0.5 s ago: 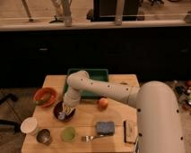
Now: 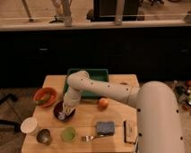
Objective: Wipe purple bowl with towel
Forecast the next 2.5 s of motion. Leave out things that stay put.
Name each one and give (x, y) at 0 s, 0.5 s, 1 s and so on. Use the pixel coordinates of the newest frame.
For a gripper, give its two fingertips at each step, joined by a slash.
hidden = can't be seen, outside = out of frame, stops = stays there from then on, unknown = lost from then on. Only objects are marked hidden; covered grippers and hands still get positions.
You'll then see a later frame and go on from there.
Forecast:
robot's right gripper: (66, 114)/(64, 113) (68, 113)/(67, 112) (65, 111)/(63, 110) (59, 112)/(57, 111) (60, 117)/(59, 116) (66, 114)/(65, 113)

